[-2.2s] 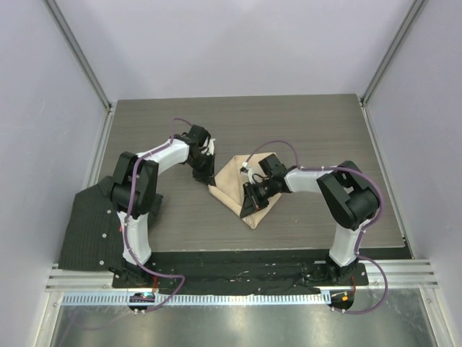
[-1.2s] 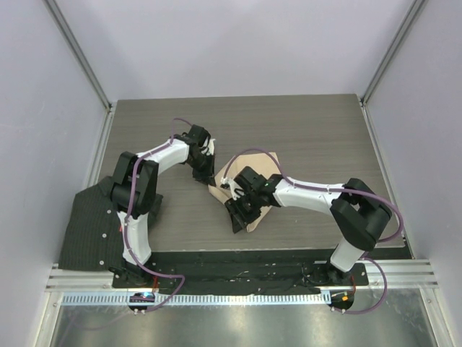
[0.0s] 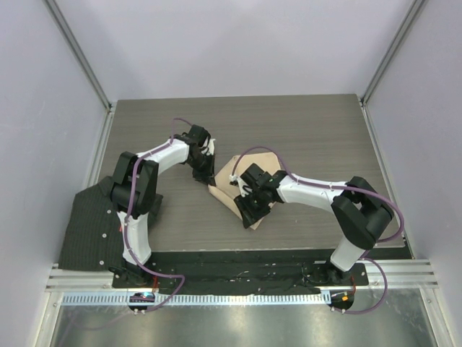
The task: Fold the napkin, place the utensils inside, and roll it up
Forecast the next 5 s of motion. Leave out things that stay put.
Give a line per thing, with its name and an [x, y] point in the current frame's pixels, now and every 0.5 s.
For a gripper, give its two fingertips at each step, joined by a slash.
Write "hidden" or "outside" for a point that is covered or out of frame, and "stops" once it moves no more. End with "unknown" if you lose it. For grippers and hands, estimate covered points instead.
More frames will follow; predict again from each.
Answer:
beige cloth napkin: [248, 187] [248, 187] [248, 187] [248, 187] [247, 188] [244, 194] [243, 201] stops
robot's left gripper: [214, 186]/[214, 186] [214, 186]/[214, 186] [214, 186]/[215, 186] [215, 187]/[215, 186] [208, 185]/[219, 184] [186, 190]/[207, 184] [199, 196]/[213, 190] [207, 195]/[210, 194] [208, 199]/[208, 198] stops
robot's right gripper: [246, 227]/[252, 222] [240, 216]/[248, 210] [221, 207]/[228, 199] [223, 204]/[229, 196] [225, 202]/[226, 201] [220, 215]/[221, 214] [221, 216]/[222, 215] [222, 216]/[222, 215] [223, 211]/[229, 207] [224, 223]/[232, 214] [222, 223]/[231, 211]

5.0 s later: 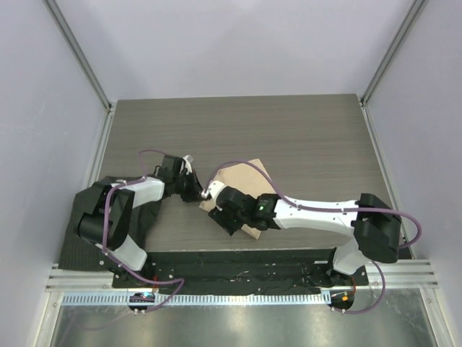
beige cloth napkin: [243, 200] [243, 200] [243, 199] [242, 199] [238, 206] stops
robot's left gripper: [208, 199]/[209, 198] [208, 199]/[209, 198] [208, 199]/[209, 198] [200, 192]/[209, 189] [189, 200]/[204, 195] [197, 207]/[208, 202] [203, 209]/[203, 208] stops
robot's right gripper: [224, 225]/[233, 213] [221, 223]/[228, 210] [225, 217]/[230, 208] [225, 217]/[227, 214] [223, 225]/[224, 224] [222, 228]/[223, 227] [222, 227]/[223, 226] [225, 217]/[234, 206] [243, 239]/[254, 227] [249, 240]/[258, 231] [250, 239]/[254, 235]

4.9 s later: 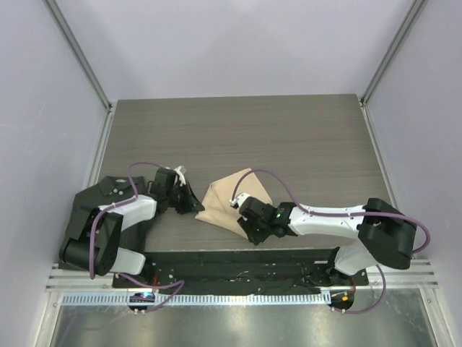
robot's left gripper: [203, 208]/[203, 208] [204, 206]/[204, 205] [204, 206]/[204, 206] [204, 206]/[204, 205] [204, 206]/[204, 206] [204, 206]/[204, 206] [202, 206]/[205, 205] [187, 203]/[202, 198] [194, 204]/[204, 200] [202, 204]/[203, 204] [203, 204]/[203, 204]
robot's right gripper: [251, 239]/[256, 234] [248, 239]/[252, 237] [226, 230]/[236, 217] [232, 233]/[241, 219] [233, 231]/[242, 217] [235, 235]/[241, 226] [236, 233]/[240, 229] [232, 233]/[234, 231] [231, 233]/[233, 233] [231, 231]/[234, 231] [231, 232]/[243, 222]

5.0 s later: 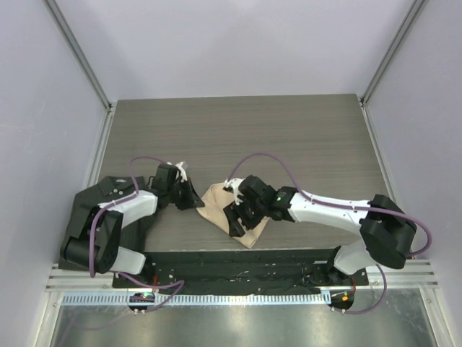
beige cloth napkin: [236, 211] [236, 211] [235, 213] [235, 213] [235, 213] [235, 213] [235, 213] [235, 213] [231, 217] [228, 220] [228, 219]
robot's left gripper: [203, 204]/[203, 204] [203, 205]/[203, 205] [203, 205]/[203, 205] [205, 205]/[206, 204] [205, 205]/[206, 204] [206, 204]/[206, 204] [206, 204]/[206, 204] [204, 204]/[207, 203] [185, 204]/[203, 198] [188, 209]/[202, 205] [195, 211]/[197, 210]
robot's right gripper: [231, 233]/[243, 223] [240, 243]/[249, 235] [240, 246]/[245, 243] [241, 243]/[253, 238] [221, 235]/[233, 223] [225, 234]/[234, 223] [223, 237]/[231, 225] [224, 235]/[231, 225] [223, 233]/[226, 229] [222, 237]/[224, 235] [222, 236]/[224, 235]

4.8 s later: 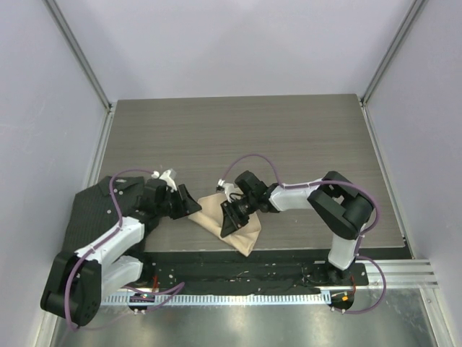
robot's left gripper: [192, 209]/[200, 207] [196, 211]/[197, 211] [195, 211]/[195, 210] [195, 211]/[195, 211] [195, 211]/[195, 211] [192, 210]/[198, 207] [179, 206]/[194, 201] [189, 213]/[196, 210] [193, 213]/[193, 213] [194, 211]/[195, 211] [197, 210]/[197, 209]
robot's right gripper: [222, 236]/[224, 235] [222, 233]/[227, 230] [212, 232]/[223, 217] [216, 233]/[223, 219] [213, 235]/[218, 222] [214, 229]/[218, 221] [212, 232]/[214, 229] [212, 232]/[214, 229] [214, 226]/[221, 218] [210, 231]/[218, 214] [213, 233]/[219, 219]

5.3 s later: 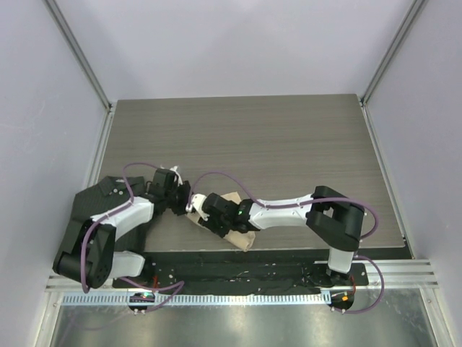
robot's left gripper: [195, 209]/[202, 206] [182, 206]/[196, 200] [186, 209]/[199, 203] [193, 209]/[196, 208] [194, 208]/[196, 208] [195, 209]/[197, 209] [191, 210]/[199, 207] [178, 205]/[195, 198] [188, 209]/[200, 205] [192, 209]/[200, 206] [197, 208]/[198, 207]
robot's right gripper: [214, 230]/[216, 225] [216, 230]/[218, 227] [214, 230]/[215, 229] [214, 229]/[216, 228] [209, 221]/[218, 209] [209, 232]/[216, 215] [213, 227]/[216, 219] [212, 227]/[215, 223] [213, 228]/[214, 226] [213, 229]/[214, 227] [214, 226]/[220, 220]

